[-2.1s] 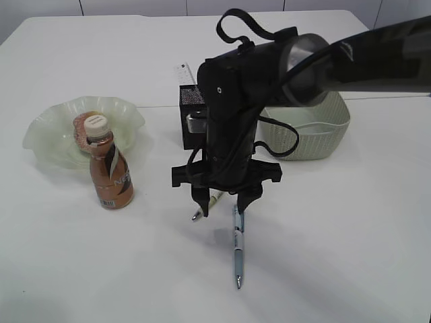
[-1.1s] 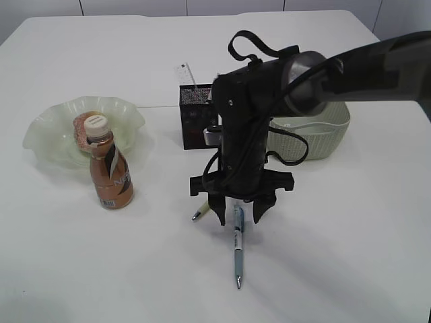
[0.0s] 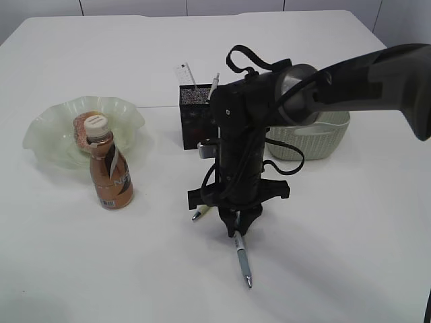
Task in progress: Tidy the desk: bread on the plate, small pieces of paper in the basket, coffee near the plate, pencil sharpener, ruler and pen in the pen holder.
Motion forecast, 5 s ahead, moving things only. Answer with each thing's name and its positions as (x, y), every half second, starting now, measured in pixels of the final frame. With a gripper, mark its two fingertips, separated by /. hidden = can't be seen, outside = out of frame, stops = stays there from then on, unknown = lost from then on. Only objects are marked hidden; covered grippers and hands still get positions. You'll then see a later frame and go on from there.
blue pen: (240, 247) (234, 250) (222, 186) (210, 122) (208, 70) (201, 60) (198, 65) (197, 72) (193, 98) (188, 106) (188, 106)
robot's right gripper: (230, 236)/(238, 234) (222, 238)/(229, 237) (206, 192)/(212, 191) (197, 117)/(202, 118) (198, 42)/(202, 44) (197, 54)/(200, 54) (192, 35)/(196, 34) (193, 54)/(196, 53) (190, 68)/(199, 65) (194, 57)/(206, 57) (237, 53)/(255, 57)

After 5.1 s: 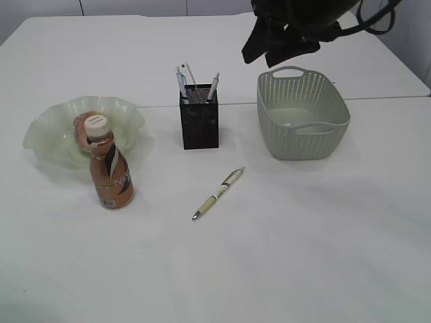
cream pen: (219, 194) (219, 194) (219, 194) (219, 194) (219, 194) (219, 194) (219, 194) (219, 194) (219, 189) (222, 169) (224, 149)
robot's right gripper: (243, 57)/(262, 60) (230, 92)/(256, 100) (203, 136)/(226, 147) (205, 159)/(223, 168) (216, 165)/(233, 173) (214, 171)/(233, 180) (214, 184)/(233, 193) (214, 185)/(233, 194) (218, 190)/(229, 195) (213, 195)/(217, 197) (214, 169)/(219, 170)

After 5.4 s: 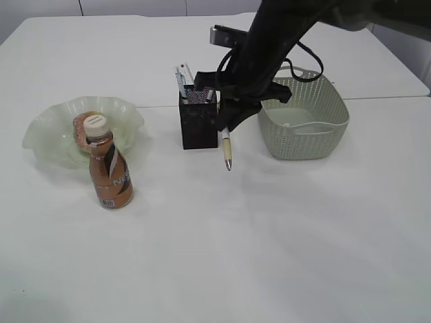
cream pen: (226, 133) (226, 92) (209, 51) (206, 32) (205, 50) (204, 57) (203, 82) (202, 106) stops
robot's right gripper: (221, 129)/(225, 129) (224, 86)/(228, 88) (207, 40)/(209, 42) (203, 23)/(206, 23) (201, 41)/(205, 41) (201, 53)/(205, 52) (197, 45)/(208, 44) (202, 38)/(214, 36) outside (256, 35)/(273, 36) (292, 56)/(312, 54)

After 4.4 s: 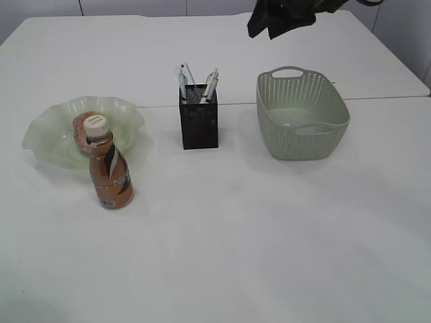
robot's right gripper: (249, 32)/(267, 33) (288, 50)/(307, 48) (344, 108)/(366, 103) (415, 149)/outside outside outside stops

